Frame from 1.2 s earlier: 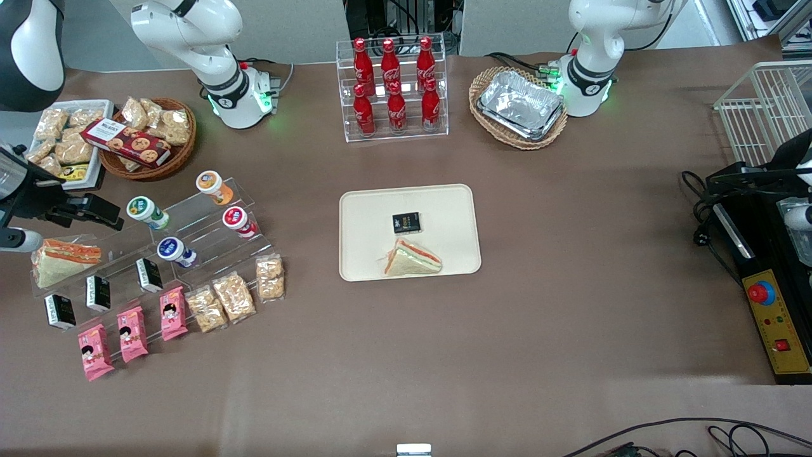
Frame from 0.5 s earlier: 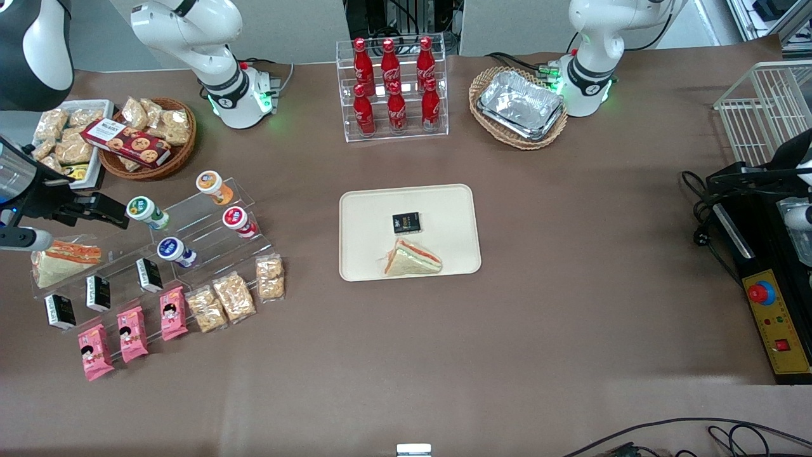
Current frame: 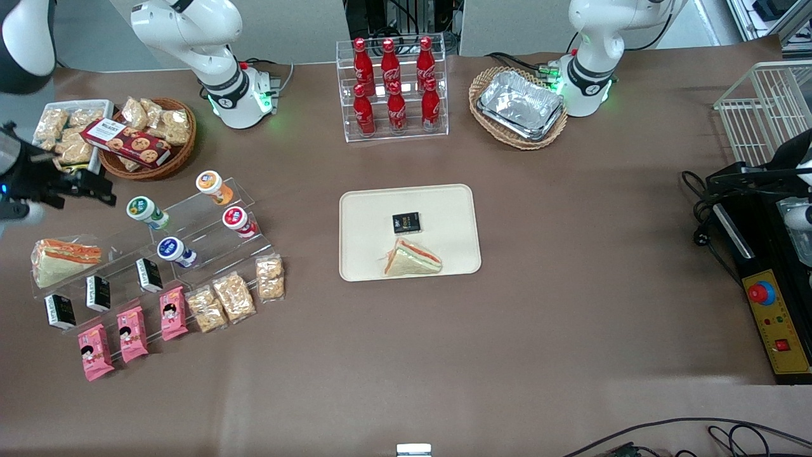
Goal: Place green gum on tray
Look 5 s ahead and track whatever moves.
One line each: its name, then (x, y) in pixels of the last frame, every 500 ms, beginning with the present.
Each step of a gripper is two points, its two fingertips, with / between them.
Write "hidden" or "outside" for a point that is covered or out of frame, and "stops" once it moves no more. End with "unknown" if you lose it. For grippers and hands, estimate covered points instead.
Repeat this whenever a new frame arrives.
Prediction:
green gum bottle: (147, 212) (147, 212) (147, 212) (147, 212) (147, 212) (147, 212) (147, 212) (147, 212) (144, 212) (145, 205) (198, 192)
gripper: (68, 205)/(114, 203) (76, 160)/(117, 154) (81, 170)/(121, 163) (102, 198)/(140, 191) (113, 208)/(149, 202) (121, 209)/(156, 204) (127, 211)/(161, 206) (135, 212)/(157, 208) (135, 212)/(156, 209) (122, 200)/(146, 196) (184, 180)/(211, 178)

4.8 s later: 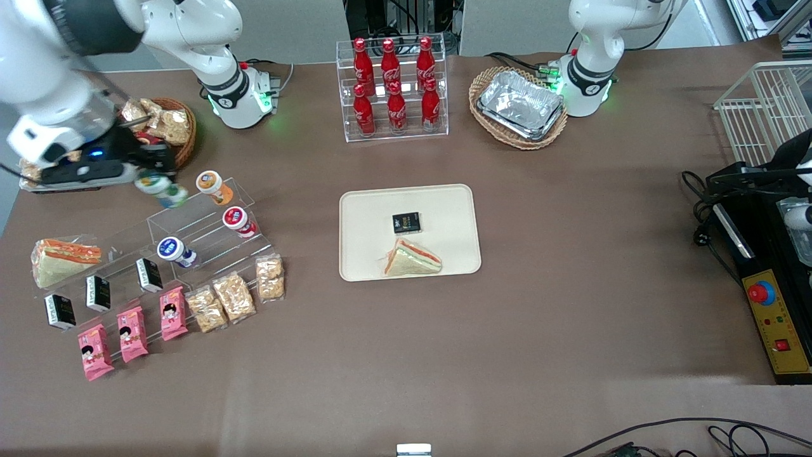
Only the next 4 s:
green gum bottle: (162, 189) (274, 199) (346, 213) (365, 214) (369, 209) hidden hidden hidden (369, 209)
gripper: (147, 183)/(175, 180) (261, 191)/(286, 190) (336, 208)/(359, 208) (357, 209)/(377, 208) (360, 207)/(380, 206) (348, 216)/(381, 216) (287, 224)/(326, 228) (166, 213)/(211, 217) (33, 200)/(81, 203)

